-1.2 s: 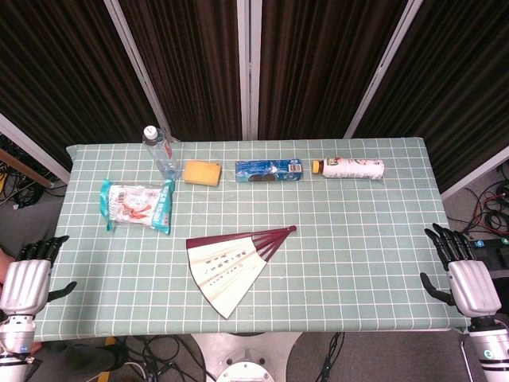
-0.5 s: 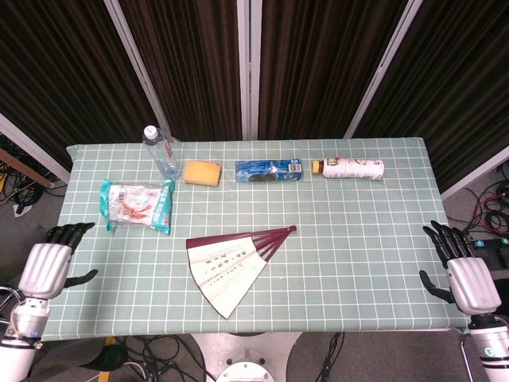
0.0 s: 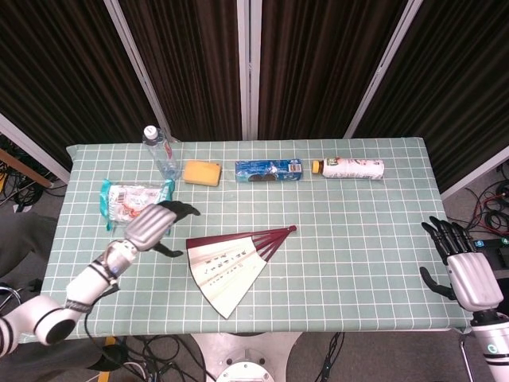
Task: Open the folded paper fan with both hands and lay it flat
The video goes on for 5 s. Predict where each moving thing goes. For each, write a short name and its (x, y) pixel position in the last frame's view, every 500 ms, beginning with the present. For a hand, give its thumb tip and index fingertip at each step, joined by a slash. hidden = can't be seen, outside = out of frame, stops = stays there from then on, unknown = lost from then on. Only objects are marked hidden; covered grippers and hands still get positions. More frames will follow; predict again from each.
paper folding fan with dark red ribs: (231, 265) (231, 265) (231, 265) (231, 265) (231, 268) (227, 265) (219, 248) (218, 235) (232, 243) (235, 245) (229, 238)
left robot hand: (182, 253)/(200, 214) (219, 250)/(233, 219) (232, 251)/(243, 223) (235, 251)/(244, 228) (237, 251)/(243, 233) (234, 244)/(233, 233) (224, 239)/(216, 232) (217, 244)/(206, 238) (228, 251)/(216, 245) (232, 252)/(221, 246) (220, 246)/(209, 242)
right robot hand: (421, 267)/(422, 224) (423, 266)/(424, 222) (425, 265)/(427, 221) (427, 265)/(429, 221) (429, 265)/(431, 220) (424, 266)/(425, 222) (390, 270)/(385, 228) (324, 274)/(314, 236) (273, 268)/(262, 236) (256, 252)/(238, 229) (277, 223)/(261, 212)

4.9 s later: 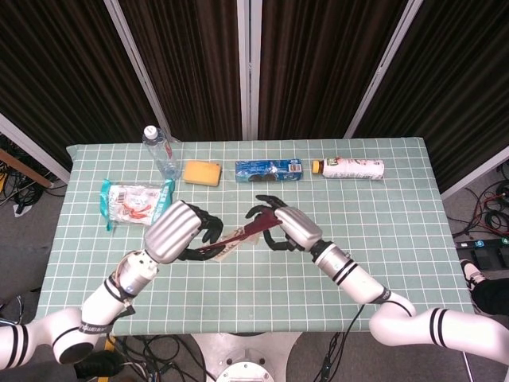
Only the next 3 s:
paper folding fan with dark red ribs: (224, 241) (239, 226) (248, 220) (265, 225) (276, 233) (272, 235) (272, 235)
left robot hand: (224, 247)/(212, 243) (210, 243)/(207, 240) (212, 246)/(216, 240) (222, 257)/(226, 249) (227, 273)/(239, 253) (204, 273)/(229, 231) (156, 237)/(157, 187)
right robot hand: (265, 231)/(247, 216) (312, 204)/(303, 199) (337, 205)/(330, 198) (354, 219)/(348, 209) (360, 238)/(352, 220) (373, 253)/(363, 210) (398, 244)/(397, 202)

